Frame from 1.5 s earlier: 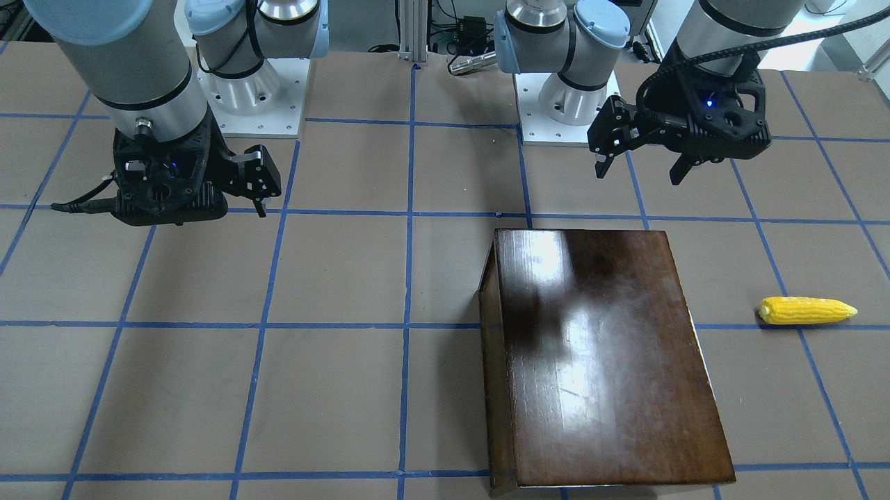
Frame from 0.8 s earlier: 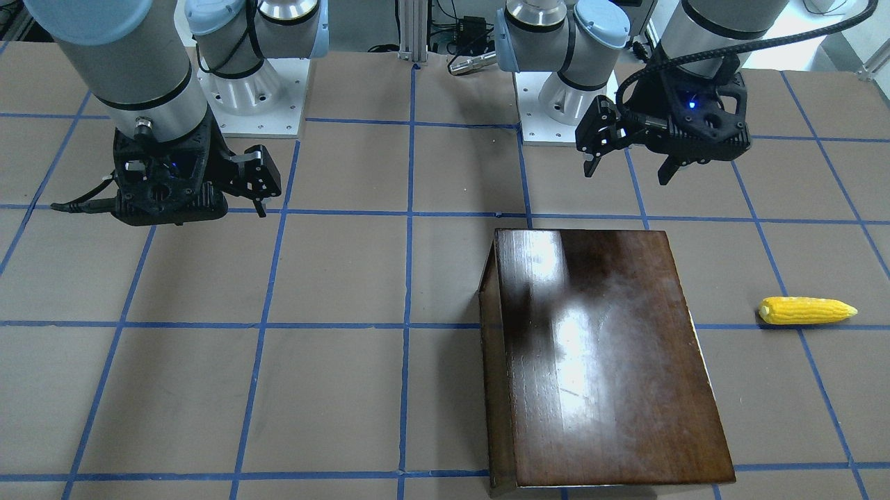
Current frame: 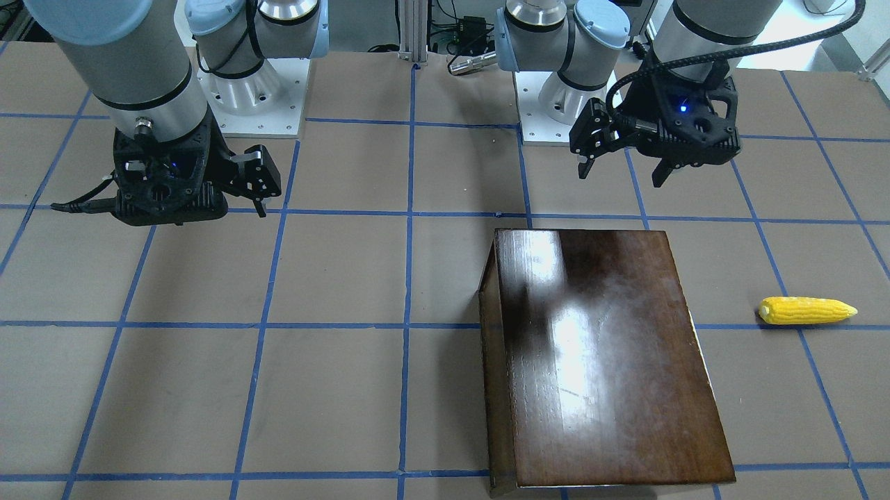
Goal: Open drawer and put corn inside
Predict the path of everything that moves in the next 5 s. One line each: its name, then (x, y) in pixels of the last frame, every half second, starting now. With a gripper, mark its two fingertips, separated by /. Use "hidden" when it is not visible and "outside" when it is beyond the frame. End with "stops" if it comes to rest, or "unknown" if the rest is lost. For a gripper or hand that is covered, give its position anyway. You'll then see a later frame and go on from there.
robot's left gripper: (650, 183)/(583, 175) (649, 181)/(582, 173) (649, 183)/(582, 174) (649, 185)/(582, 176) (657, 176)/(590, 171) (664, 172)/(596, 170) (674, 208)/(609, 204) (740, 249)/(681, 247) (785, 283)/(735, 278) (768, 315)/(725, 309) (747, 332)/(709, 327)

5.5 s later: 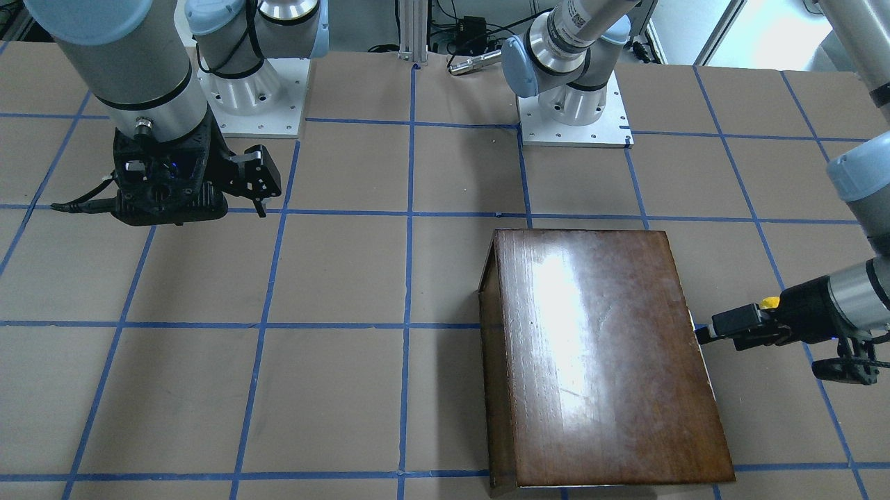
wooden drawer with pale interior: hidden hidden hidden hidden hidden hidden (633, 354) (643, 354) (661, 354) (679, 354) (698, 354)
robot's left gripper: (731, 344)/(695, 338) (720, 350)/(684, 343) (718, 355)/(681, 348) (715, 358)/(679, 350) (715, 358)/(679, 349) (732, 359)/(692, 351) (744, 358)/(703, 351) (764, 360)/(722, 354) (782, 358)/(740, 354) (796, 355)/(756, 352) (811, 349)/(772, 348)

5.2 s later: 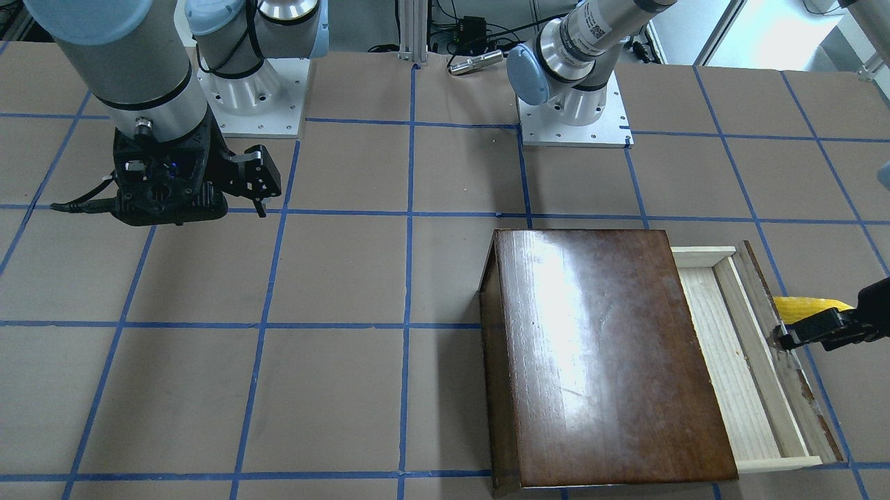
robot's left gripper: (820, 346)/(781, 346) (840, 342)/(799, 342) (888, 306)/(834, 298) outside/(854, 239) outside/(867, 241) (889, 312)/(852, 264) (850, 321)/(831, 274) (825, 322)/(808, 279) (813, 329)/(798, 286) (805, 330)/(793, 297) (806, 326)/(798, 308)

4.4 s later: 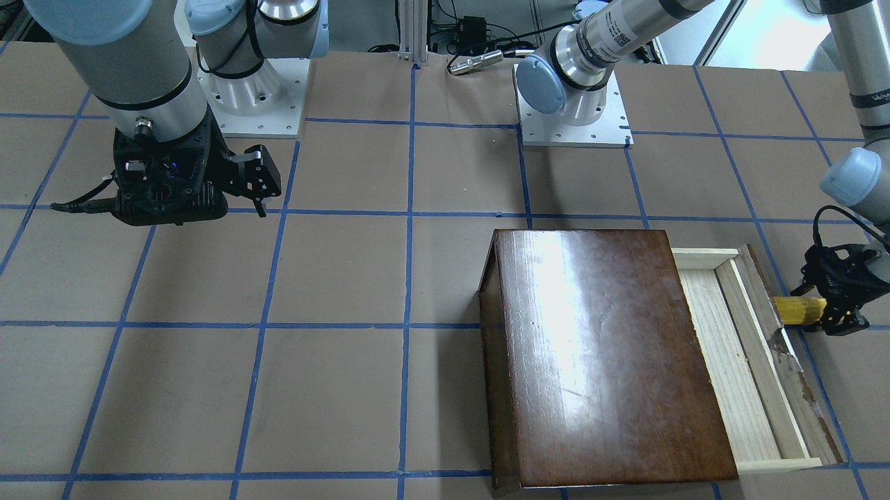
yellow corn cob: (807, 311) (813, 312) (833, 309) (860, 303) (842, 305) (811, 309) (780, 313) (757, 327) (734, 343) (738, 345) (741, 346)
robot's left gripper: (807, 331)/(793, 294) (804, 325)/(797, 307) (825, 322)/(812, 304) (870, 305)/(852, 292) (876, 296)/(858, 288) (832, 292)/(815, 288) (778, 312)/(762, 310) (754, 338)/(739, 337) (755, 341)/(727, 339) (790, 320)/(734, 316) (777, 259)/(710, 255)

